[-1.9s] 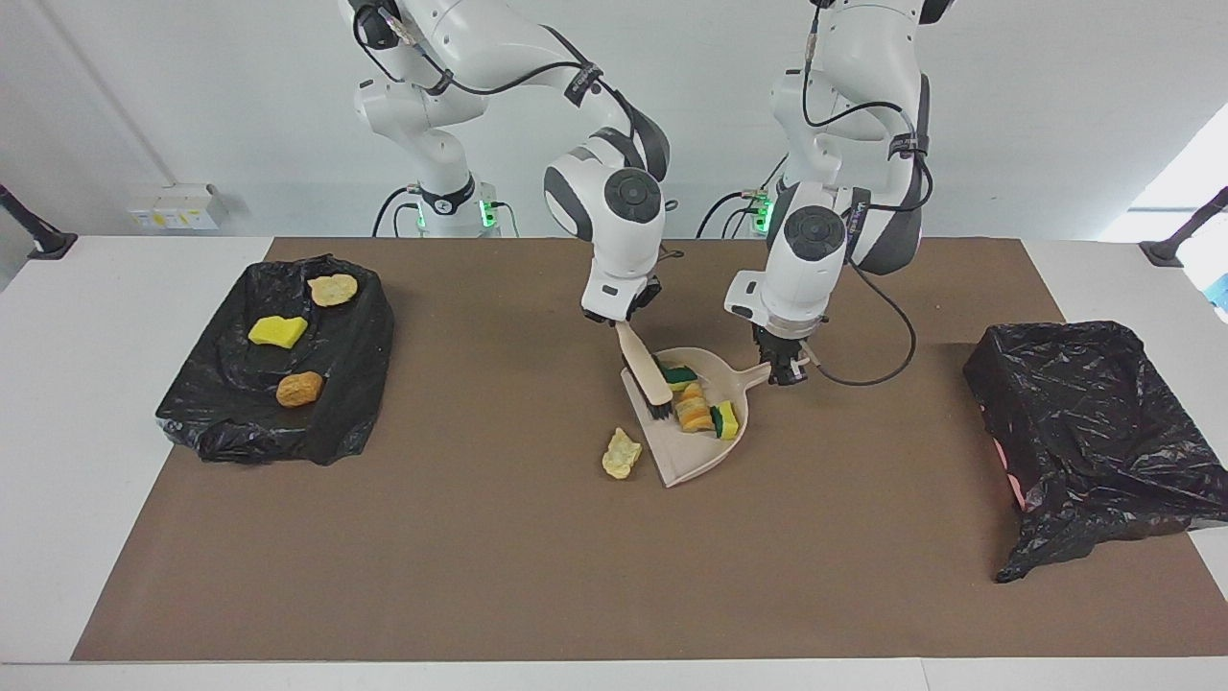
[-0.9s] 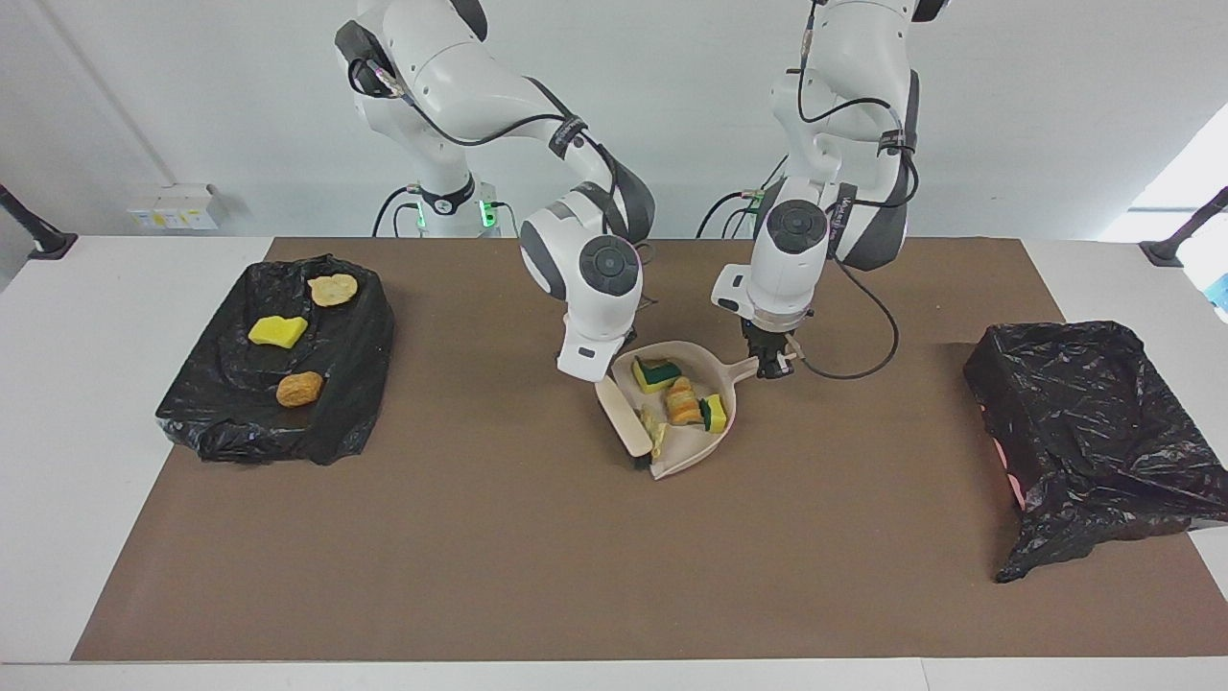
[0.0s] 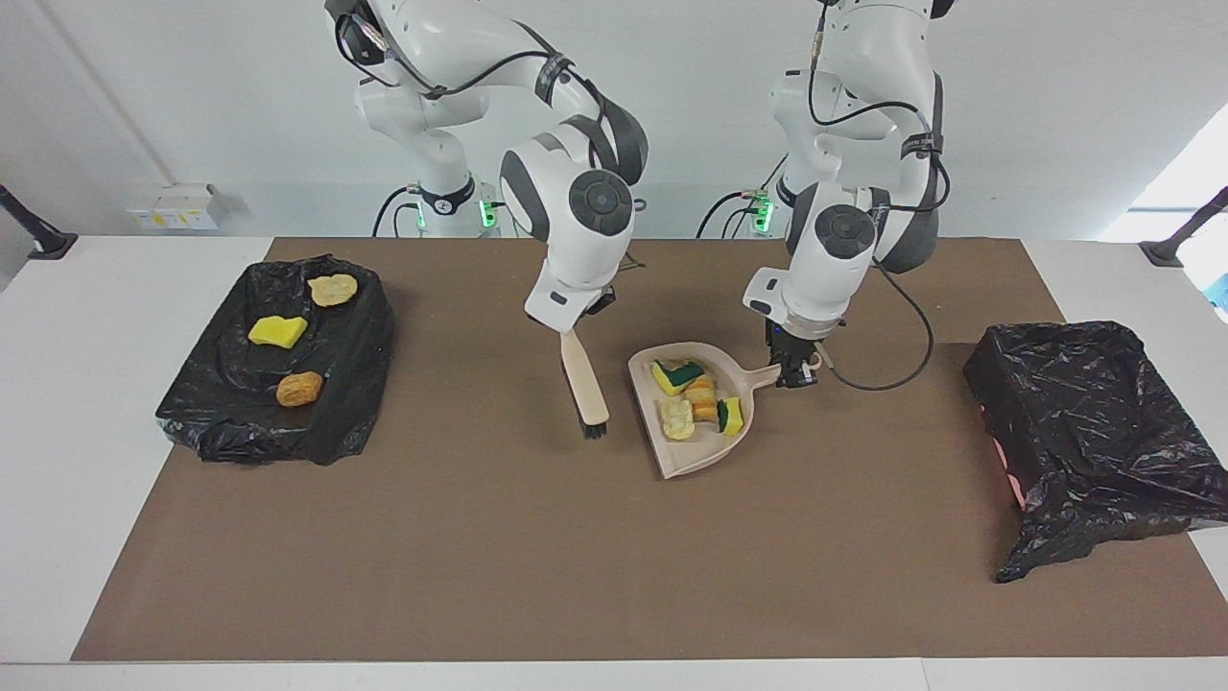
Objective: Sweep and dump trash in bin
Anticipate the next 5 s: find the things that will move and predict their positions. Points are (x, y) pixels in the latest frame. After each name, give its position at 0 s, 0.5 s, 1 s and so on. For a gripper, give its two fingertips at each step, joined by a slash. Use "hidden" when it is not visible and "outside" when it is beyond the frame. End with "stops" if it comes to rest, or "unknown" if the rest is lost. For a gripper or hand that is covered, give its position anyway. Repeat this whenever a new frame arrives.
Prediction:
beige hand brush: (579, 376) (597, 302) (603, 282) (609, 287) stops
beige dustpan: (695, 405) (784, 407) (889, 381) (977, 360) (1071, 354) (1145, 372) (1169, 381) (1180, 347) (1043, 374) (934, 400) (855, 441)
yellow and green sponge: (675, 374) (757, 374) (860, 349) (948, 330) (1039, 326) (1101, 343) (1096, 361) (1097, 373) stops
yellow and green sponge: (729, 415) (821, 420) (931, 399) (1019, 382) (1115, 376) (1185, 384) (1177, 405) (1143, 417) stops
golden croissant: (700, 397) (788, 399) (892, 376) (982, 358) (1076, 352) (1141, 363) (1131, 384) (1100, 407) stops
pastry with pale underside: (675, 417) (763, 420) (869, 397) (957, 373) (1046, 366) (1109, 389) (1084, 423) (1069, 436) stops
robot's left gripper: (774, 370)/(781, 384) (866, 372)/(874, 388) (979, 349)/(989, 366) (1090, 337)/(1099, 354) (1213, 320)/(1224, 336) outside outside outside (1146, 292)/(1164, 308) (988, 317)/(1007, 327) (880, 353)/(899, 359)
robot's right gripper: (558, 329)/(572, 326) (585, 254)/(599, 254) (594, 241)/(607, 241) (601, 255)/(614, 255) (604, 265)/(616, 264) (595, 275)/(632, 273) (544, 324)/(598, 320) (468, 350)/(528, 350) (340, 314)/(407, 319) (309, 234)/(377, 241) (309, 215)/(378, 219)

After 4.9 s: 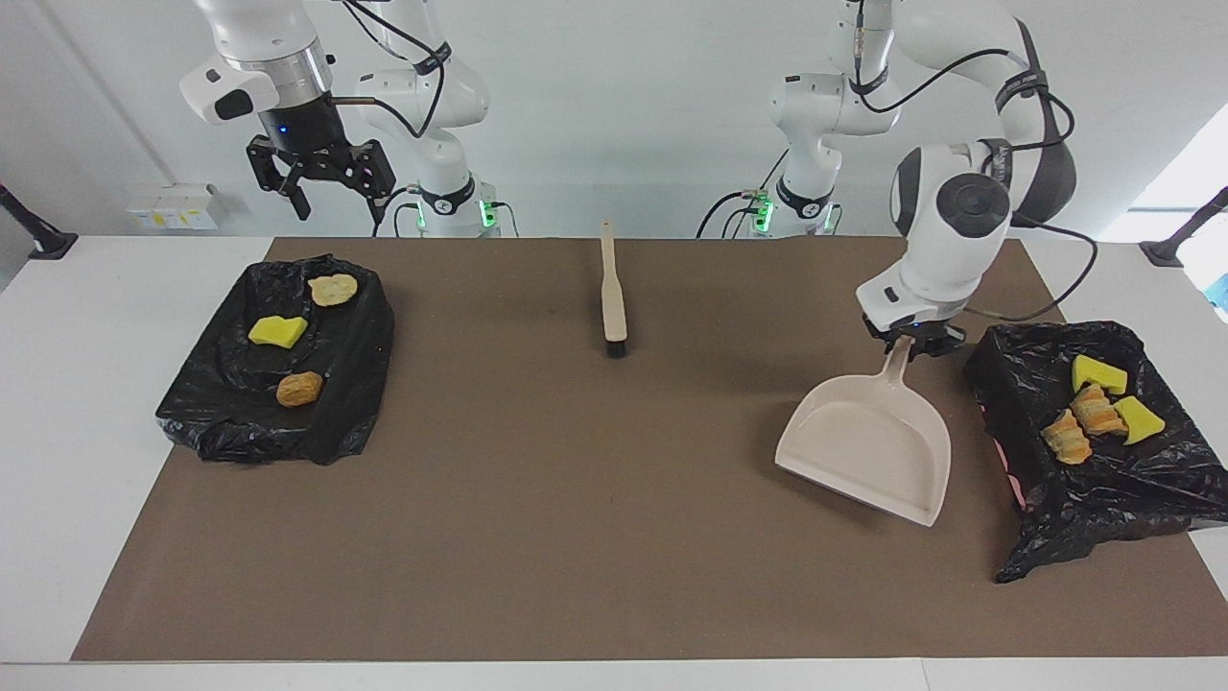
beige dustpan: (867, 440) (765, 450) (689, 453) (632, 458) (625, 469) stops
robot's left gripper: (898, 347)/(917, 354) (788, 363)/(806, 370) (680, 364)/(697, 369) (626, 377)/(643, 379) (617, 386)/(634, 387) (612, 396)/(633, 396) (634, 391)/(688, 387) (750, 401)/(807, 395) (884, 364)/(945, 368) (936, 271)/(1005, 277) (938, 264)/(1006, 271)
robot's right gripper: (304, 216)/(373, 220) (304, 199)/(371, 202) (294, 196)/(362, 202) stops

